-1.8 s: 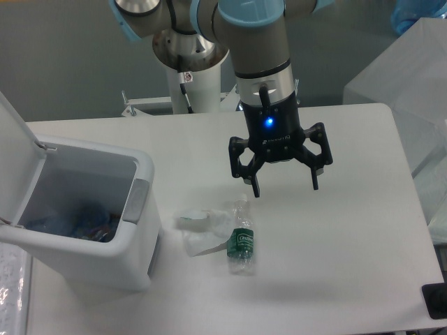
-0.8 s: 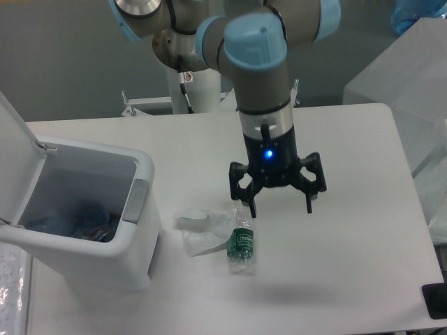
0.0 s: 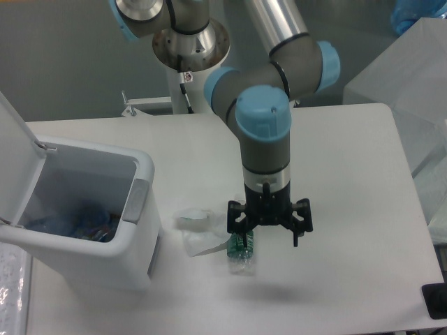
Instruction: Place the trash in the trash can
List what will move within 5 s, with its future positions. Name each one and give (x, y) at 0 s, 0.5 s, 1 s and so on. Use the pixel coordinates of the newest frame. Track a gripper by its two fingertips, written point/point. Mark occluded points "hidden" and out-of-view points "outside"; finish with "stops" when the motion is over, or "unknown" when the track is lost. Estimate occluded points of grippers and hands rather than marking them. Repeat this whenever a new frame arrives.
gripper: (294, 243)/(248, 243) (284, 249)/(242, 250) (266, 257)/(227, 257) (264, 261)/(226, 261) (260, 262)/(222, 262) (258, 263)/(222, 263) (254, 264)/(222, 263) (254, 263)/(225, 263) (252, 263)/(226, 263) (251, 265)/(226, 264) (257, 272)/(231, 271)

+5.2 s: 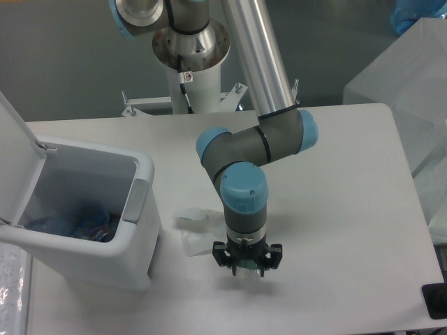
clear plastic bottle with green label: (247, 244) (280, 270) (272, 260) (178, 243) (84, 227) (96, 214) (94, 225) stops
gripper: (260, 272)/(234, 270) (306, 305)/(272, 309) (299, 298)/(257, 305) (224, 275)/(176, 277) (102, 259)/(51, 255) (62, 236)/(6, 227) (145, 217)/(80, 214) (275, 218)/(221, 222) (279, 227)/(237, 226) (261, 230)/(222, 230) (245, 228)/(208, 231)

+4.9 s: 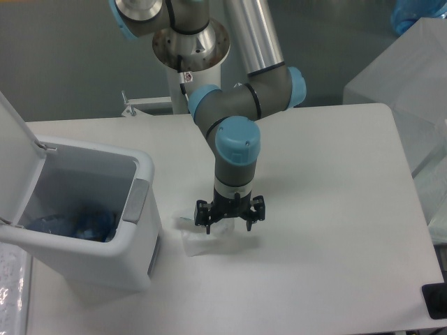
crumpled white plastic wrapper: (205, 231) (205, 231) (203, 229) (209, 229) (226, 231) (243, 233) (197, 203) (136, 190) (68, 202) (92, 221) (96, 223)
gripper: (246, 229)/(209, 232) (245, 224)/(209, 230) (235, 227)/(210, 230) (228, 227)/(216, 229) (234, 229)/(231, 230) (261, 247)/(257, 248) (254, 218)/(247, 218) (136, 169)/(125, 166) (44, 179)/(28, 174) (76, 189)/(13, 167) (192, 210)/(133, 197)

